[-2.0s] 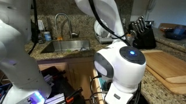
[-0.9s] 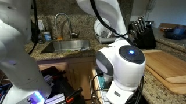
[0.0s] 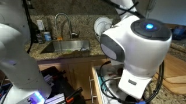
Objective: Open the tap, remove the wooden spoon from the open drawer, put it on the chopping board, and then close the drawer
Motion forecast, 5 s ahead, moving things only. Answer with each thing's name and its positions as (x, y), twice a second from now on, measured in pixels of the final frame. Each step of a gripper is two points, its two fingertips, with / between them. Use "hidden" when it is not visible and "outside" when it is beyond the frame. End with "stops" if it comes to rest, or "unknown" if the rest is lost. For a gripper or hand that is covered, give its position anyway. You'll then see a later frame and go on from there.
wooden spoon: (137, 89) (154, 58) (162, 57) (170, 58) (177, 60) (183, 62) (179, 64) (177, 62) (173, 66) (172, 67) (172, 67)
gripper: (130, 92)/(134, 91) (148, 57)/(153, 54) (153, 57)/(158, 55) (185, 64)/outside (185, 69)/outside outside outside (184, 64)/outside (172, 65)/(178, 64) (157, 68)/(169, 69) (136, 58)/(146, 62)

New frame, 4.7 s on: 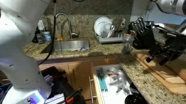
gripper: (149, 63)/(161, 65) (135, 58)/(145, 62) (117, 57)/(123, 60) (105, 54)/(108, 58) (101, 47)/(106, 53) (90, 41)/(99, 47) (90, 42)/(99, 48) (79, 51)/(88, 54) (83, 55)/(93, 58) (77, 60)/(85, 66) (76, 62)/(83, 67)

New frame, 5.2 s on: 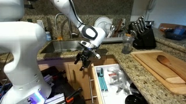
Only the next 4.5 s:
wooden drawer with metal handle: (114, 87) (114, 87) (116, 87) (119, 87) (121, 87) (125, 87) (129, 87) (132, 87) (135, 86) (137, 86)
gripper: (75, 64)/(81, 70) (77, 69)/(82, 74) (84, 75)/(89, 80) (90, 77)/(93, 82) (99, 79)/(102, 84) (102, 78)/(105, 83) (111, 77)/(115, 82) (117, 76)/(122, 81) (117, 69)/(122, 73) (115, 65)/(121, 69)

